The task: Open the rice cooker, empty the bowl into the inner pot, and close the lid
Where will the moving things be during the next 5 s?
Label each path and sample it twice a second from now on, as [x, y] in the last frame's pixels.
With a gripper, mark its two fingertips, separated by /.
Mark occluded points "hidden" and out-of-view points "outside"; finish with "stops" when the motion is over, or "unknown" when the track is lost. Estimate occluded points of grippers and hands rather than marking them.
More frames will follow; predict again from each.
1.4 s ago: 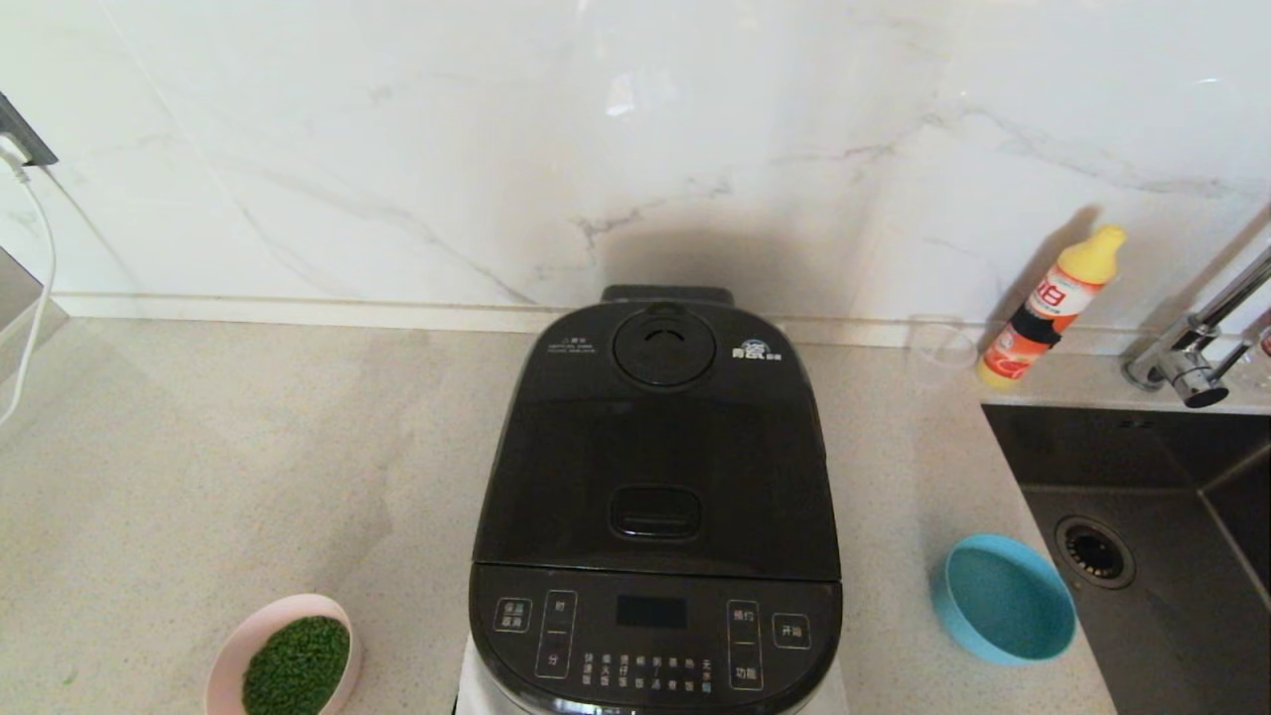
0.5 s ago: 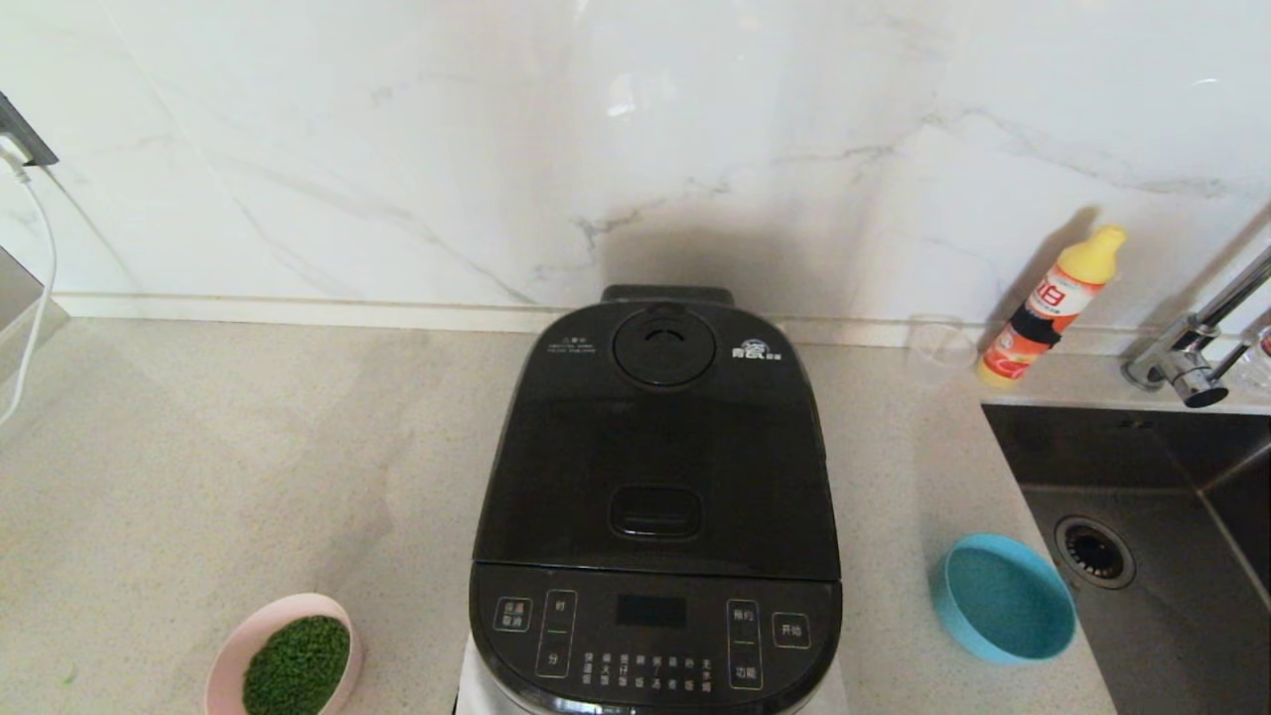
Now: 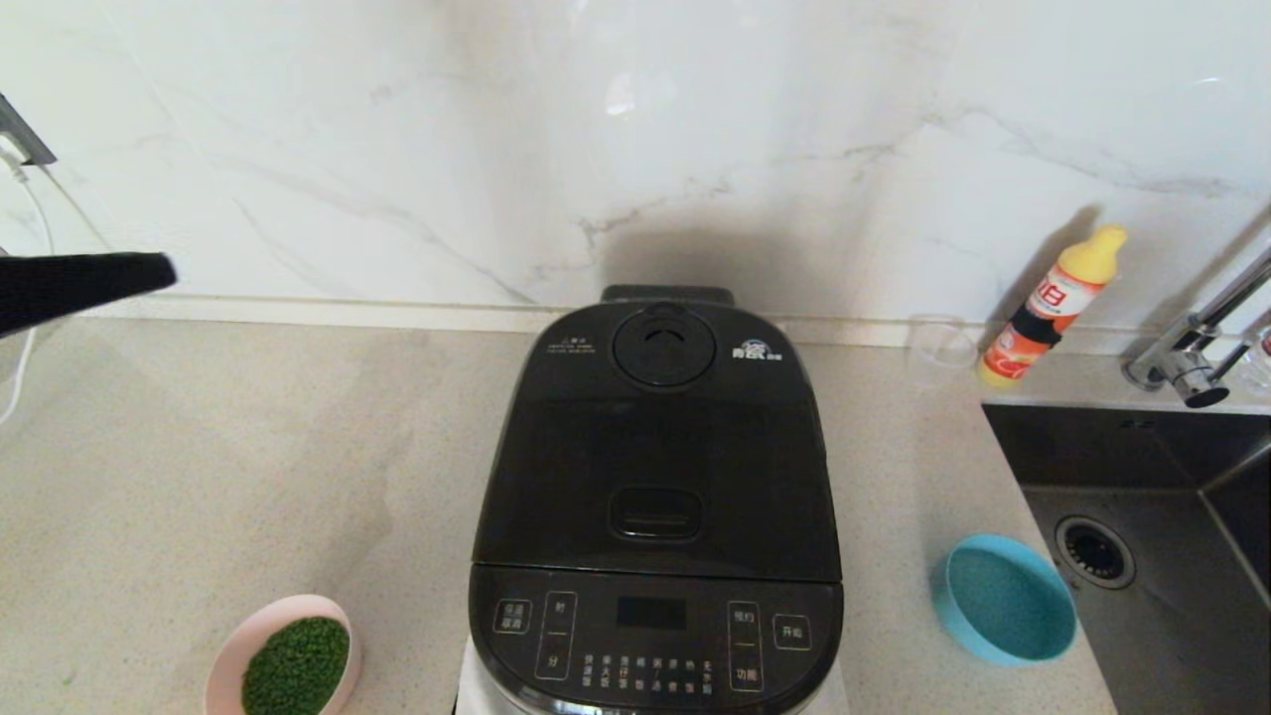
black rice cooker lid: [657, 441] [657, 441] [657, 441] [657, 441] [657, 441] [657, 441] [657, 441] [657, 440] [657, 437] [657, 414] [660, 333]
robot's left gripper: [173, 284]/[173, 284] [509, 326]/[510, 326] [627, 396]/[628, 396] [655, 448]/[656, 449] [663, 461]/[665, 461] [651, 499]/[652, 500] [653, 560]/[654, 560] [664, 527]/[665, 528] [666, 538]/[667, 539] [652, 418]/[654, 419] [580, 228]/[581, 228]

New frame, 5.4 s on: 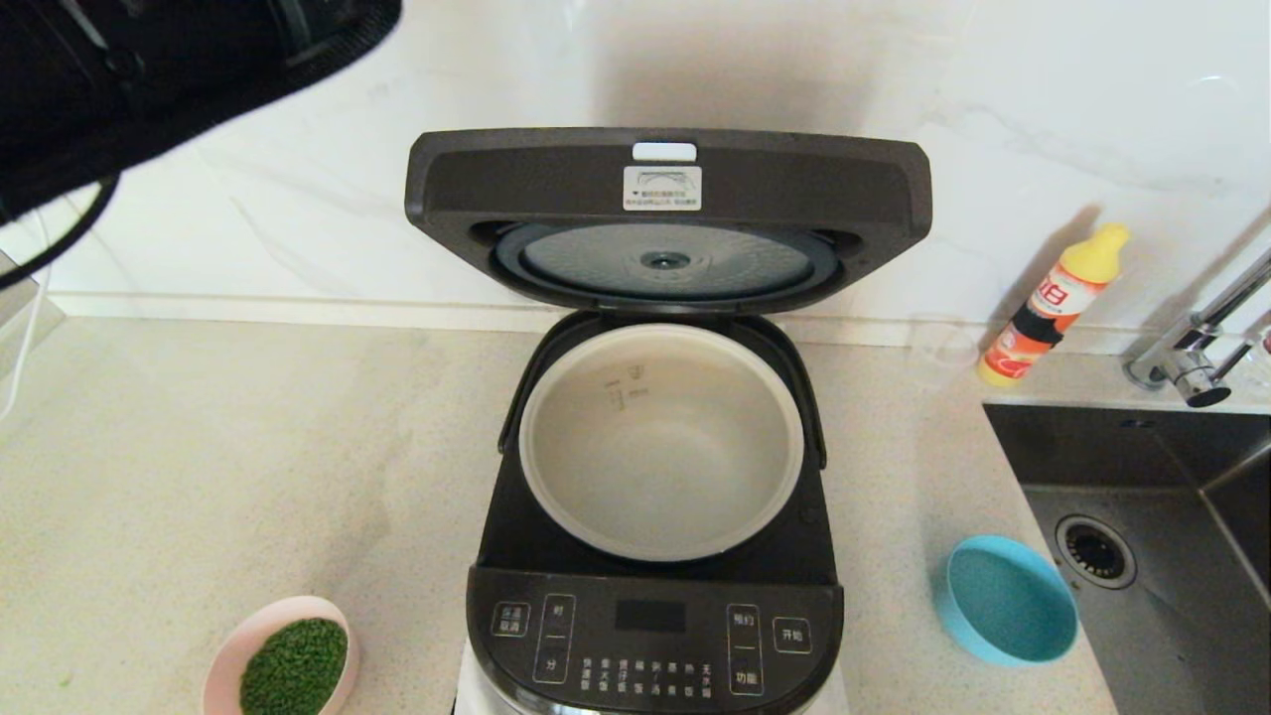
pink bowl: [284, 665] [284, 665] [284, 665] [284, 665] [284, 665] [284, 665] [284, 665] [287, 660] [290, 653] [312, 613] [320, 574]
green grains: [296, 667] [296, 667] [296, 667] [296, 667] [296, 667] [296, 667] [296, 667] [298, 664] [300, 661] [317, 628] [338, 582]
robot's left gripper: outside [130, 30]/[132, 29] [122, 402]/[124, 401] [189, 534]/[191, 533] [177, 593]/[179, 592] [190, 617]/[237, 598] [188, 652]/[279, 612] [215, 660]/[313, 607] [229, 664]/[320, 615] [278, 634]/[282, 632] [286, 609]/[287, 608]

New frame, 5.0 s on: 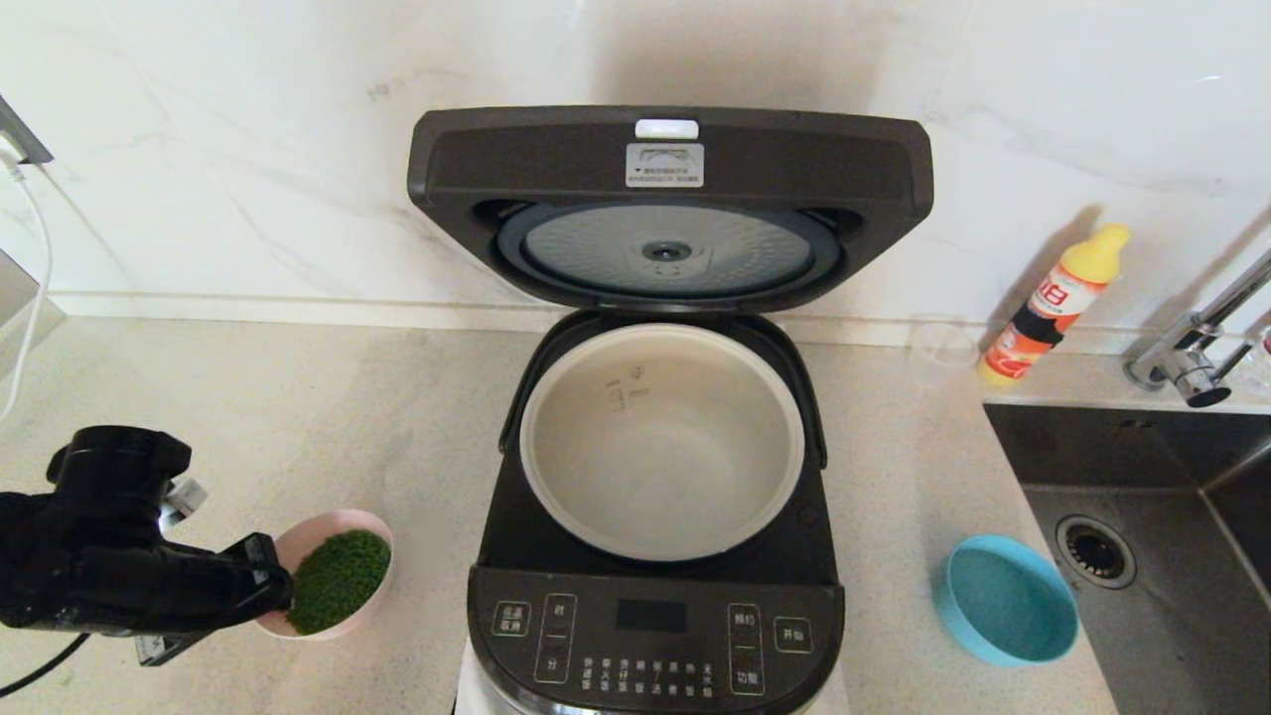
black rice cooker lid: [667, 201] [667, 200] [667, 199] [667, 199] [667, 199] [689, 196] [734, 190] [755, 190] [734, 192] [691, 184] [672, 178]
pink bowl: [320, 574] [317, 485] [313, 395] [369, 357] [483, 356] [564, 339] [620, 331] [638, 334] [618, 351] [604, 363] [610, 361]
green grains: [338, 582] [337, 493] [336, 403] [394, 367] [505, 368] [581, 354] [631, 346] [647, 350] [629, 367] [617, 379] [623, 375]
robot's left gripper: [286, 609]/[287, 608] [281, 553]/[282, 552] [269, 448]/[270, 446] [333, 394]/[334, 393] [446, 390]/[448, 390] [529, 382]/[531, 382] [590, 339]/[592, 339] [592, 365]/[593, 365] [561, 388]/[563, 387] [538, 399]/[540, 399] [576, 366]/[577, 366]

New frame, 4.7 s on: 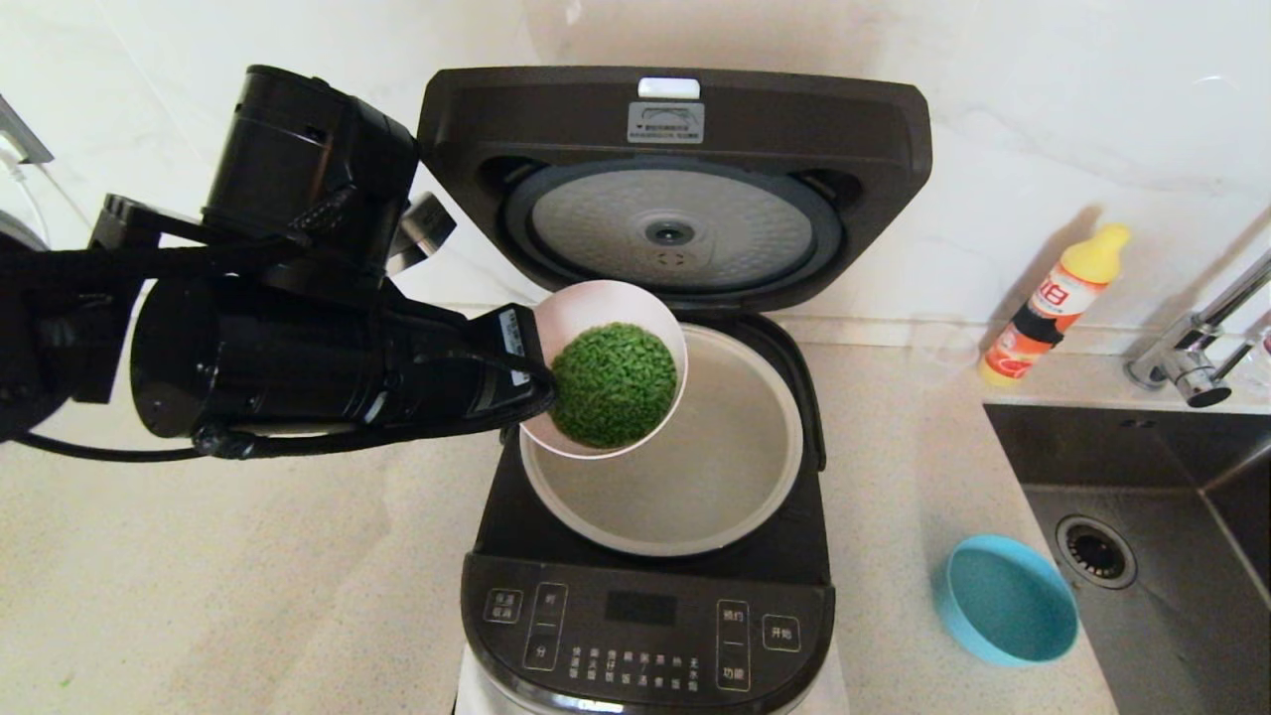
black rice cooker lid: [671, 181] [672, 176] [673, 171] [673, 166] [674, 156] [675, 146] [676, 138] stops
pink bowl: [598, 369] [621, 354] [644, 338] [665, 323] [667, 315] [669, 307] [666, 297] [661, 279] [656, 267] [653, 270] [653, 283]
green grains: [612, 385] [632, 366] [652, 346] [671, 327] [671, 324] [671, 321] [667, 319] [659, 311] [654, 317] [651, 340] [651, 358]
robot's left gripper: [547, 397]/[548, 396] [589, 364]/[590, 363] [598, 347]/[600, 346] [611, 338]/[613, 338] [612, 320]/[614, 320] [612, 304]/[614, 304] [605, 280]/[607, 280] [597, 253]/[599, 253] [596, 248]/[598, 248] [593, 246]/[595, 246] [591, 272]/[593, 273]

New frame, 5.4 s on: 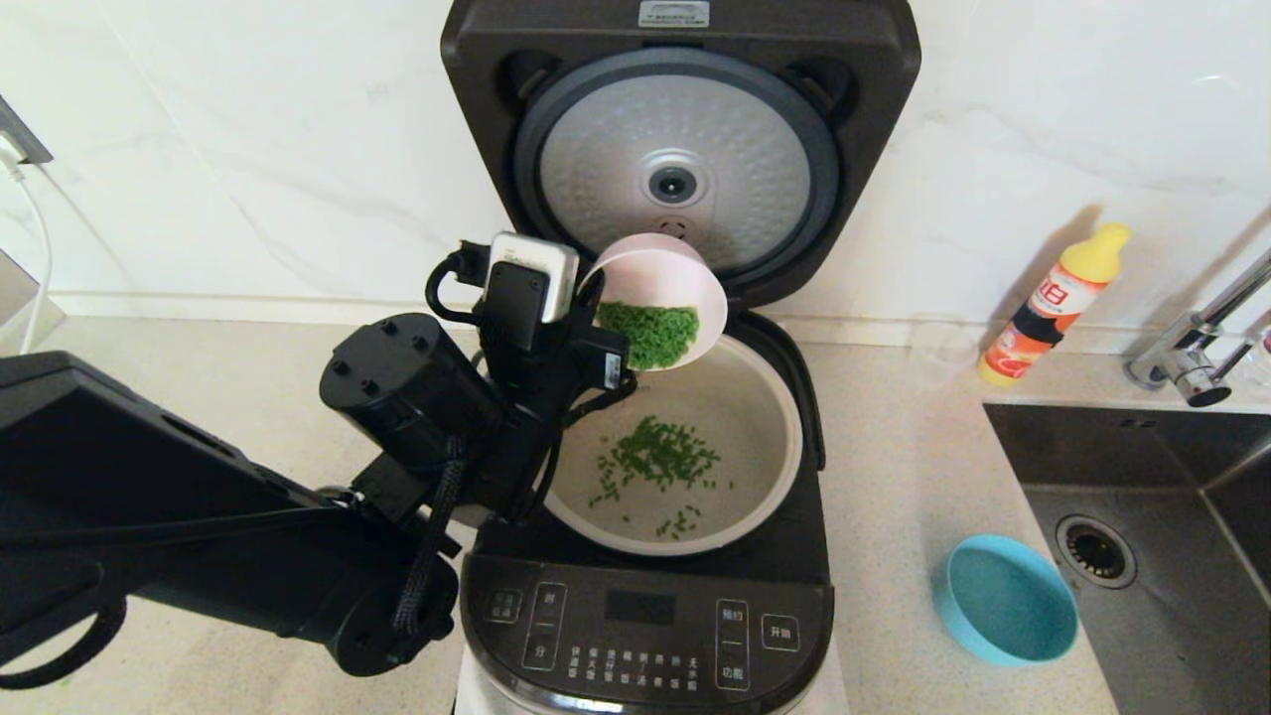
pink bowl: [651, 304] [664, 322] [653, 262] [651, 216] [652, 192] [656, 203] [667, 264] [641, 297] [630, 278] [627, 290] [624, 302]
green grains: [649, 373] [653, 388] [649, 355] [651, 384] [653, 409] [653, 413] [651, 425] [649, 436] [651, 447] stops
robot's left gripper: [592, 283]/[593, 284] [606, 297]/[608, 298] [589, 241]/[591, 242] [577, 173]/[580, 173] [581, 161]/[583, 162] [591, 183]/[593, 184] [608, 231]/[610, 232] [591, 265]/[592, 266] [573, 237]/[574, 238] [587, 237]/[587, 238] [596, 261]/[597, 262]

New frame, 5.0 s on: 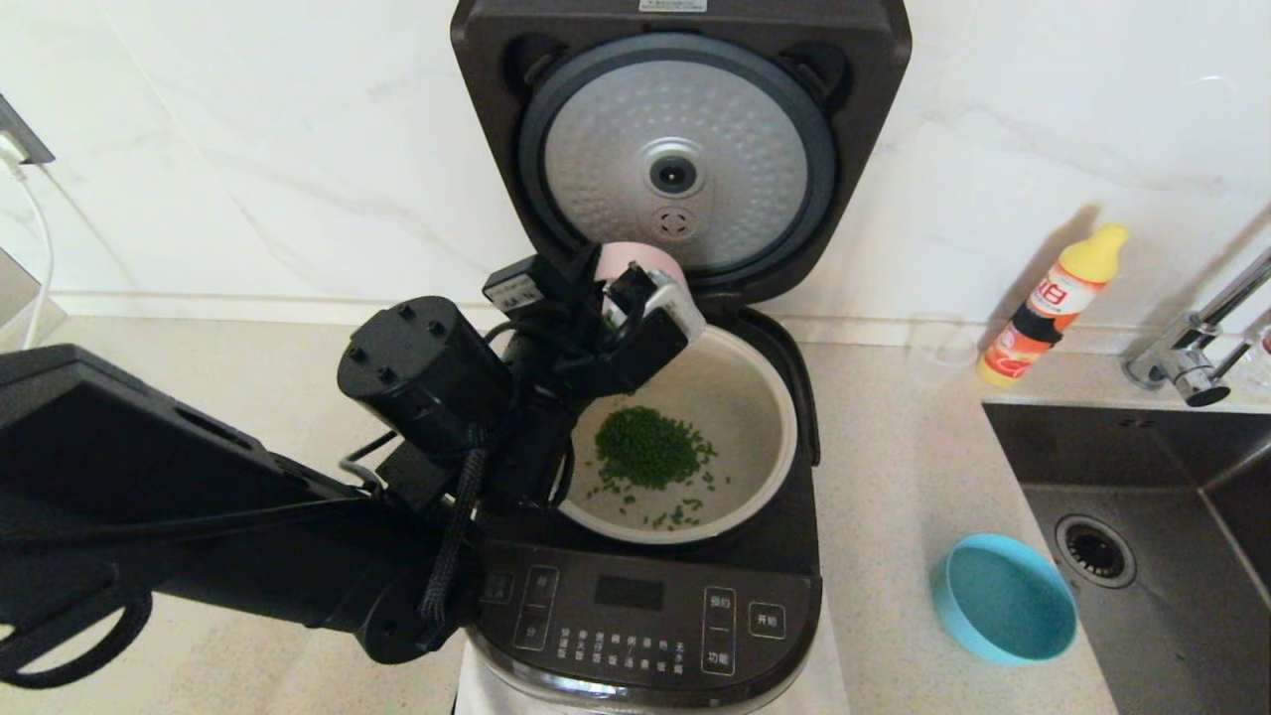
pink bowl: [624, 302] [615, 287] [610, 280] [635, 273] [594, 220] [593, 245] [592, 270] [600, 295] [609, 320] [508, 319] [322, 338]
robot's left gripper: [596, 261]/[597, 262] [580, 206]/[581, 207] [588, 232]/[589, 233] [625, 228]/[625, 229] [557, 170]/[558, 172] [525, 189]/[526, 191] [539, 231]/[540, 232] [550, 257]/[552, 258] [559, 303]/[561, 304] [461, 322]/[463, 322] [250, 387]/[252, 386]

